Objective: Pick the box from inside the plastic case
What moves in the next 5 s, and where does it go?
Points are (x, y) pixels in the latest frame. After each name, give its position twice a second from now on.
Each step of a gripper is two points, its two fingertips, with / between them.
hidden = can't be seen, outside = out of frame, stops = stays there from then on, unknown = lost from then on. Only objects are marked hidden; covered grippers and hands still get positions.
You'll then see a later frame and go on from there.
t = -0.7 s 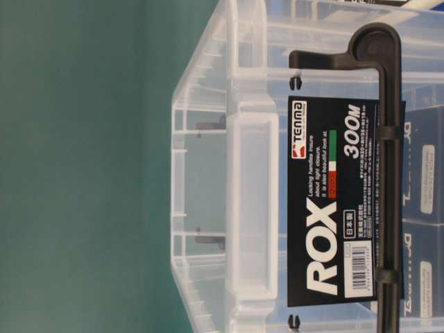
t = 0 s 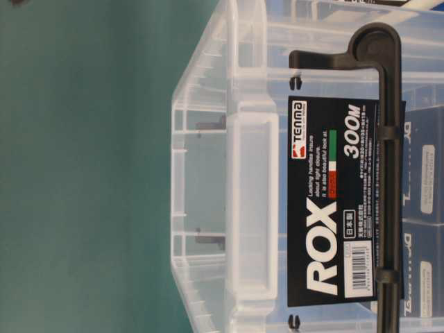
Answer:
black robot gripper: outside outside outside (241, 169)/(234, 169) (313, 177)/(300, 176) (348, 167)/(326, 167) (380, 163)/(349, 164) (395, 167)/(364, 167) (394, 172)/(376, 171) (356, 177)/(339, 175) (190, 194)/(178, 190)

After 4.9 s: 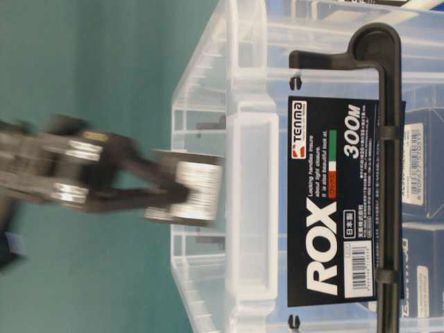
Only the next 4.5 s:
small black box with white label: (185, 188) (101, 72) hidden hidden hidden hidden hidden hidden hidden hidden

